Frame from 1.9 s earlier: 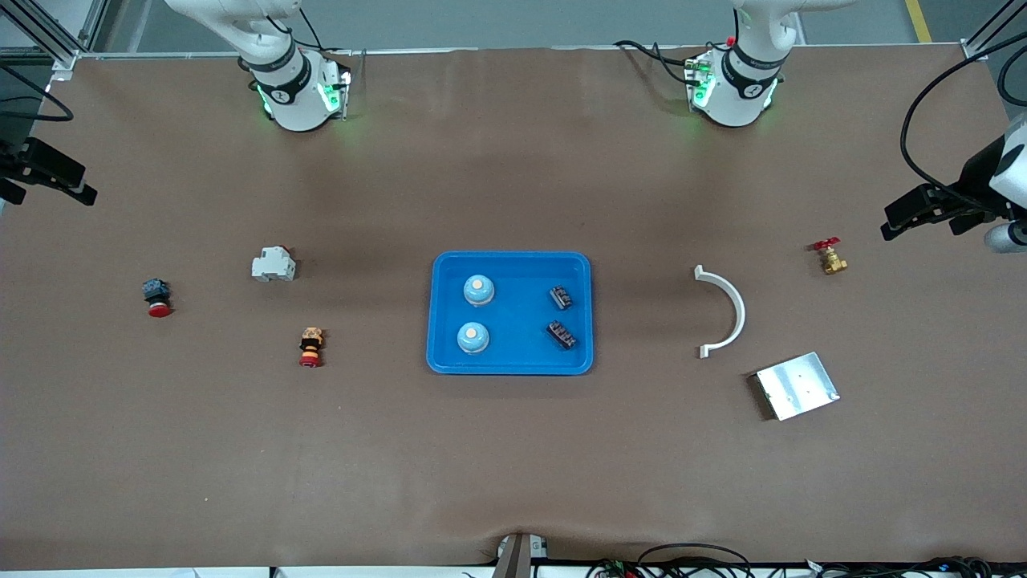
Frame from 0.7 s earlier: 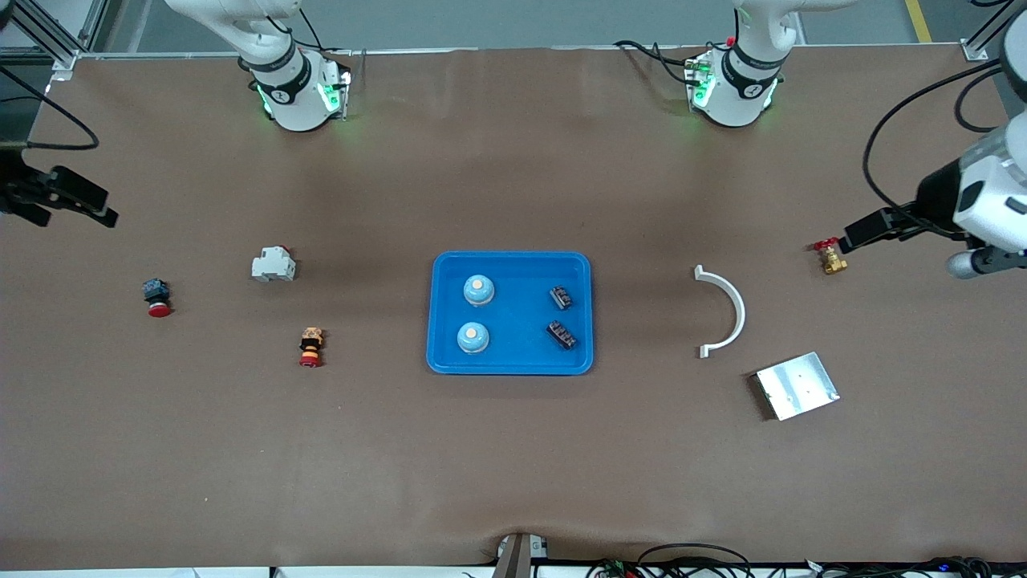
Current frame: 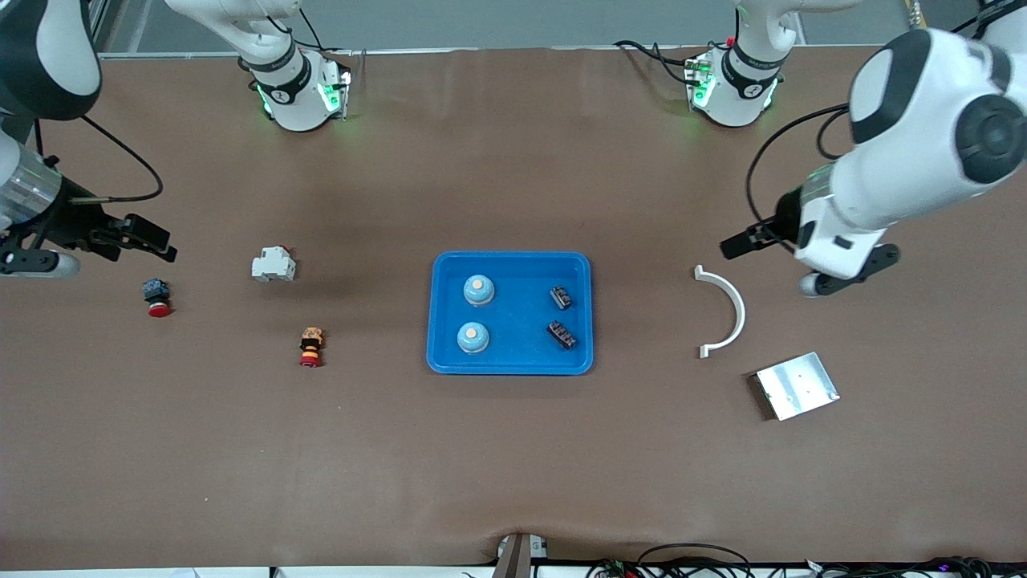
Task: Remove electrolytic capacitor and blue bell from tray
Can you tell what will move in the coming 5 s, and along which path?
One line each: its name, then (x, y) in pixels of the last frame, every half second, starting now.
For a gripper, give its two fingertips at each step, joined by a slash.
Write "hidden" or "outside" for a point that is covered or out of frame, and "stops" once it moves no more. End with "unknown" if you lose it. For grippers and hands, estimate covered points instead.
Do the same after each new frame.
robot's left gripper: (721, 252)/(768, 230) (638, 261)/(682, 238) (572, 278)/(609, 249) (551, 309)/(585, 280) (540, 316)/(573, 291) (540, 321)/(572, 296) (540, 322)/(571, 297) (538, 320)/(568, 294) (539, 320)/(568, 295) (548, 314)/(558, 305) (549, 317)/(560, 307)
robot's right gripper: (123, 257)/(175, 258) (199, 264)/(246, 276) (278, 279)/(318, 300) (349, 280)/(384, 306) (389, 283)/(420, 310) (417, 279)/(448, 306) (429, 277)/(458, 305) (445, 276)/(472, 304) (453, 275)/(480, 303) (461, 278)/(487, 306) (462, 284)/(486, 308)

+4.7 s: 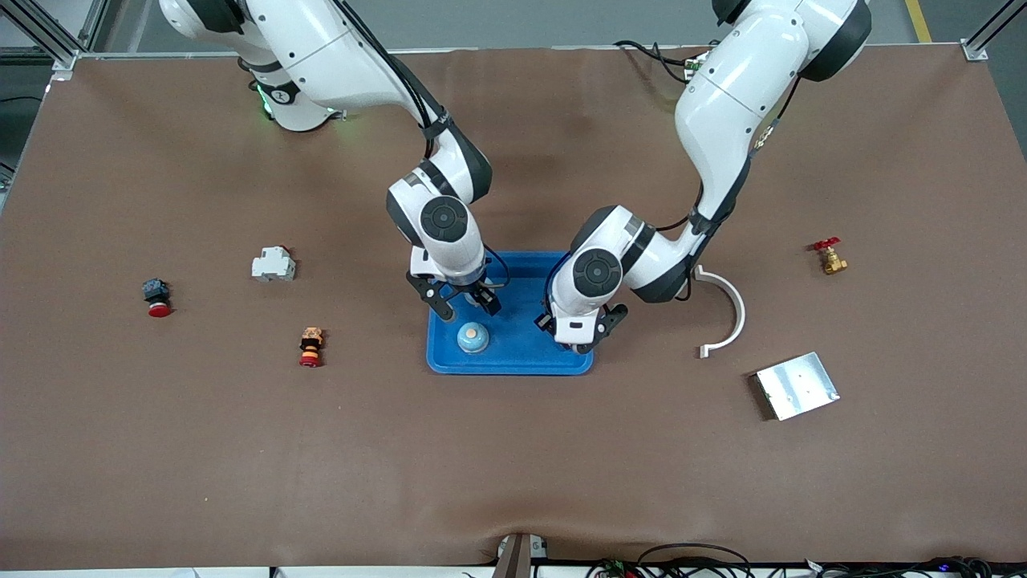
blue bell: hidden hidden (488, 289) (486, 290) (484, 292) (483, 293) hidden (391, 302) (335, 302) (262, 293) (211, 283)
black electrolytic capacitor: hidden hidden (575, 321) (628, 326) (682, 330) (733, 327) (751, 326) (757, 324) stops
robot's left gripper: (548, 315)/(559, 305) (556, 317)/(566, 307) (585, 316)/(598, 308) (639, 328)/(654, 321) (686, 331)/(701, 326) (735, 327)/(751, 323) (754, 330)/(770, 328) (761, 330)/(777, 329) (758, 325)/(773, 324) stops
robot's right gripper: (462, 279)/(488, 307) (465, 290)/(482, 306) (469, 295)/(477, 302) (465, 282)/(490, 305) (472, 275)/(499, 302) (476, 282)/(495, 301) (464, 292)/(485, 311) (404, 296)/(430, 313) (322, 295)/(352, 307) (260, 291)/(290, 298) (190, 282)/(220, 284)

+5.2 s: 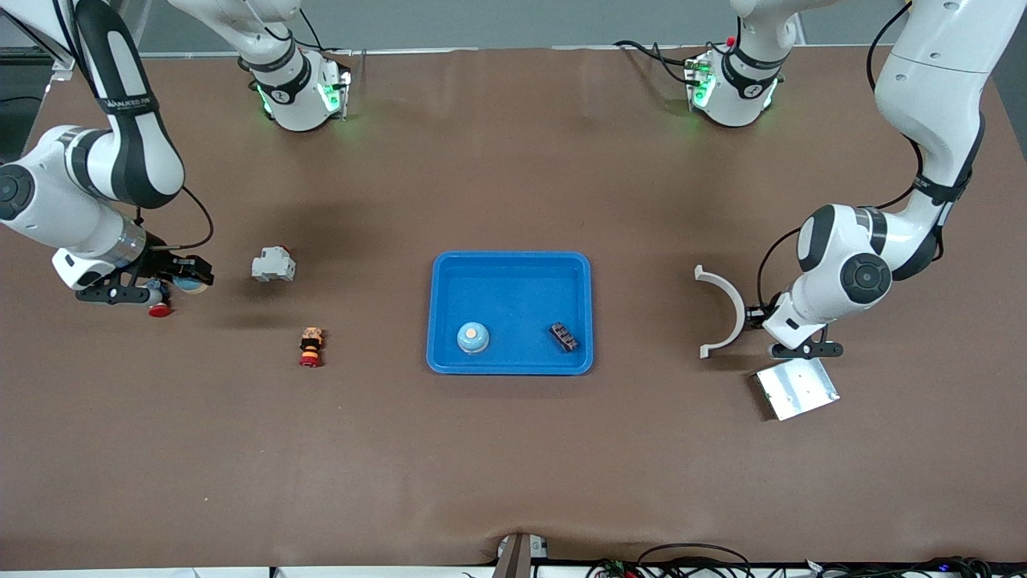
blue bell: (191, 279) (201, 283) (209, 281) (217, 280) (215, 277) (208, 273) stops
robot's left gripper: (753, 323)/(768, 323) (755, 323)/(770, 323) (757, 322)/(772, 322) (747, 321)/(786, 321) (749, 322)/(791, 322) (755, 316)/(800, 316) (736, 307)/(782, 300) (693, 317)/(733, 294) (624, 336)/(656, 303) (578, 357)/(604, 321) (558, 372)/(578, 335)
robot's right gripper: (180, 280)/(209, 281) (188, 285)/(218, 284) (192, 285)/(221, 283) (207, 284)/(235, 282) (193, 280)/(221, 277) (189, 278)/(217, 275) (192, 277)/(220, 274) (185, 278)/(224, 274) (174, 282)/(215, 277) (166, 273)/(214, 270) (199, 274)/(246, 275)

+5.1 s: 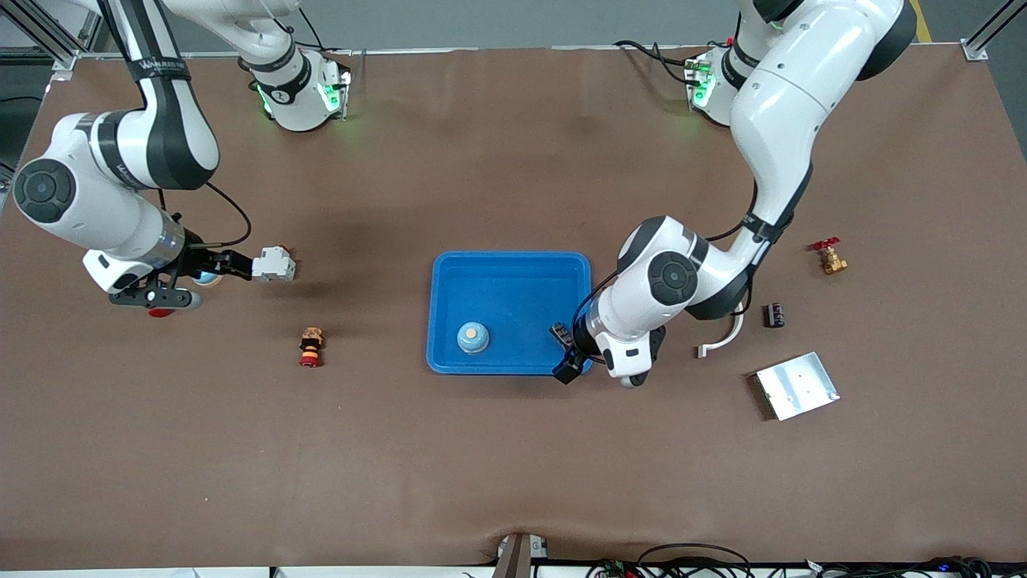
black electrolytic capacitor: (562, 336) (562, 336) (562, 336) (562, 336) (562, 336) (560, 338) (557, 344) (570, 340) (621, 346) (661, 343) (683, 334)
robot's left gripper: (557, 373)/(576, 336) (553, 375)/(572, 339) (543, 367)/(563, 332) (552, 363)/(571, 328) (548, 356)/(568, 322) (552, 356)/(567, 330) (555, 352)/(562, 340) (570, 343)/(578, 331) (615, 341)/(628, 332) (677, 349)/(692, 343) (689, 329)/(704, 327)
robot's right gripper: (201, 274)/(248, 275) (268, 265)/(313, 276) (324, 263)/(367, 281) (351, 286)/(391, 307) (402, 304)/(434, 331) (426, 312)/(454, 341) (449, 316)/(476, 344) (453, 317)/(481, 345) (457, 318)/(484, 345) (463, 324)/(481, 342) (464, 327)/(483, 345)

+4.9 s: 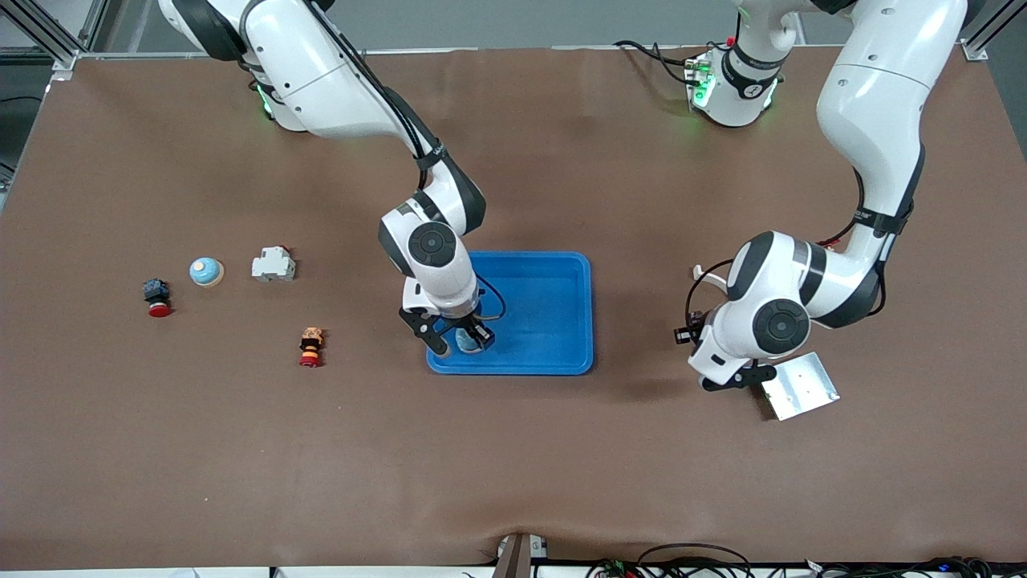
blue bell: (470, 337) (445, 341) (416, 345) (364, 341) (311, 338) (265, 330) (242, 316) stops
robot's left gripper: (689, 333)/(704, 330) (684, 320)/(699, 318) (684, 321)/(699, 321) (683, 329)/(698, 329) (680, 331)/(694, 330) (676, 329)/(691, 328) (676, 328)/(690, 327) (673, 329)/(701, 327) (666, 329)/(707, 325) (671, 329)/(714, 326) (722, 322)/(768, 317)
robot's right gripper: (464, 325)/(483, 343) (452, 328)/(471, 349) (403, 329)/(427, 348) (336, 331)/(363, 347) (289, 333)/(316, 346) (254, 320)/(282, 331) (234, 307)/(262, 315) (226, 307)/(252, 314) stops

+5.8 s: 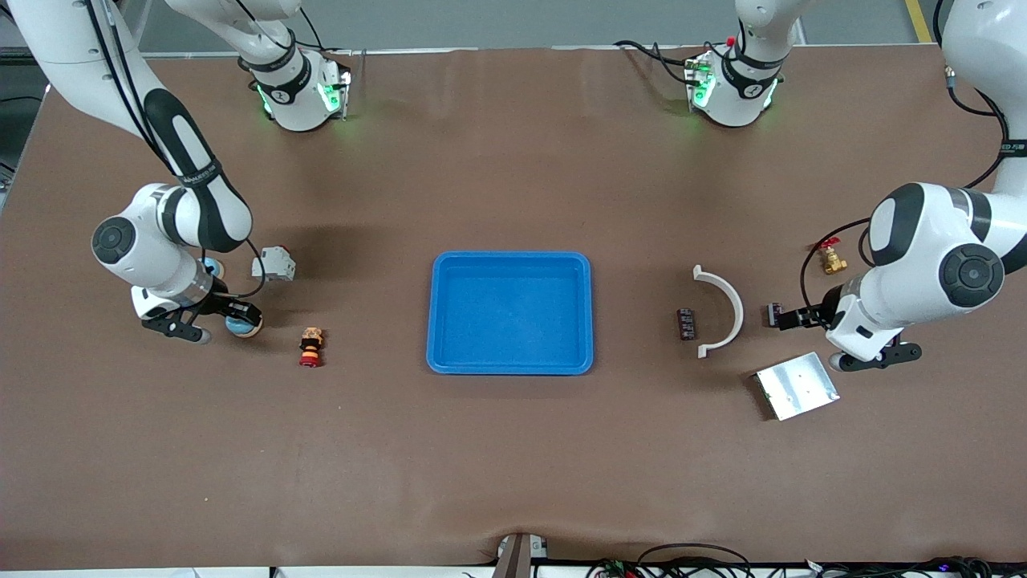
robot's left gripper: (783, 325)/(829, 316) (807, 322)/(854, 318) (817, 312)/(864, 314) (835, 288)/(890, 289) (856, 251)/(919, 247) (889, 264)/(954, 262) (893, 280)/(955, 278) (894, 278)/(956, 276) (893, 278)/(955, 276) (871, 280)/(933, 279) (864, 282)/(926, 281)
robot's right gripper: (232, 316)/(255, 322) (231, 317)/(255, 324) (232, 319)/(259, 327) (226, 322)/(261, 331) (219, 326)/(255, 334) (200, 329)/(238, 336) (138, 339)/(187, 342) (86, 350)/(146, 351) (66, 335)/(128, 337) (38, 305)/(101, 309) (38, 278)/(101, 282)

